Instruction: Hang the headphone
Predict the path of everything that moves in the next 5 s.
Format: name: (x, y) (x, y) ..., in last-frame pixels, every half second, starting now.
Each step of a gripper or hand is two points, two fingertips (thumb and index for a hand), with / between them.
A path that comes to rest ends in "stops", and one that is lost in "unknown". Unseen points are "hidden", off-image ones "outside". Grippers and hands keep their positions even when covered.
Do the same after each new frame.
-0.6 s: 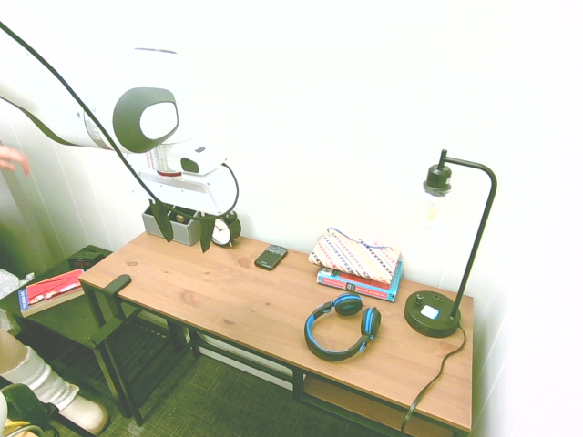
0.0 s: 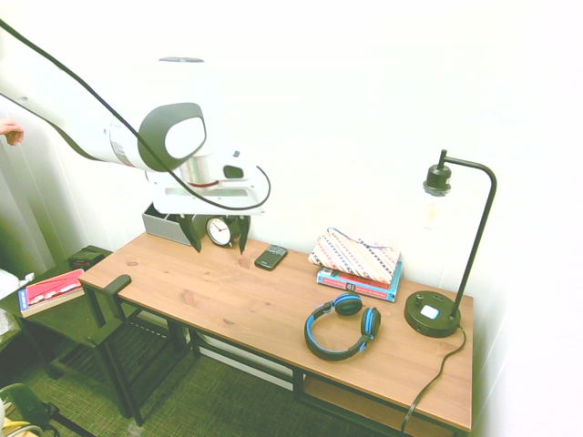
black and blue headphones: (343, 327) (343, 327) (343, 327) (343, 327) (344, 328) (342, 328) (319, 308) (278, 289) (193, 279) (134, 290) (123, 310)
human hand: (12, 144)/(21, 141) (7, 142)/(14, 139) (2, 140)/(6, 138) (2, 140)/(5, 137) (1, 139)/(5, 135) (1, 138)/(5, 134) (2, 139)/(5, 137) (2, 140)/(5, 138) outside outside outside
gripper: (248, 252)/(208, 252) (301, 320)/(259, 324) (323, 328)/(285, 330) (323, 328)/(293, 329) (316, 331)/(300, 332) (308, 333)/(307, 333) (302, 305)/(301, 305) (254, 255)/(254, 255) (170, 242)/(169, 242) (78, 266)/(77, 266) (66, 296)/(65, 296)

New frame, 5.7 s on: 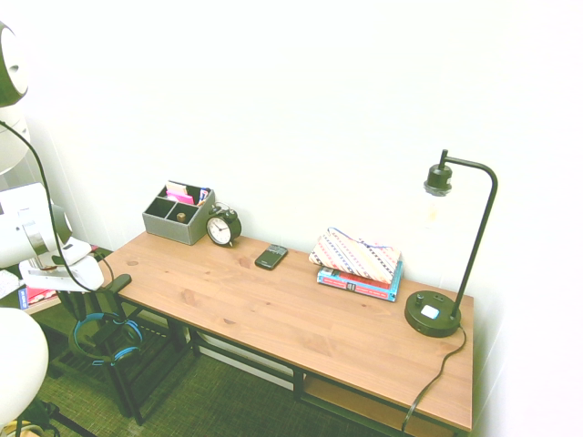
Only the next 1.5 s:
gripper: (83, 316)/(82, 316) (80, 319)/(80, 319) (80, 318)/(74, 318) (101, 243)/(84, 241)

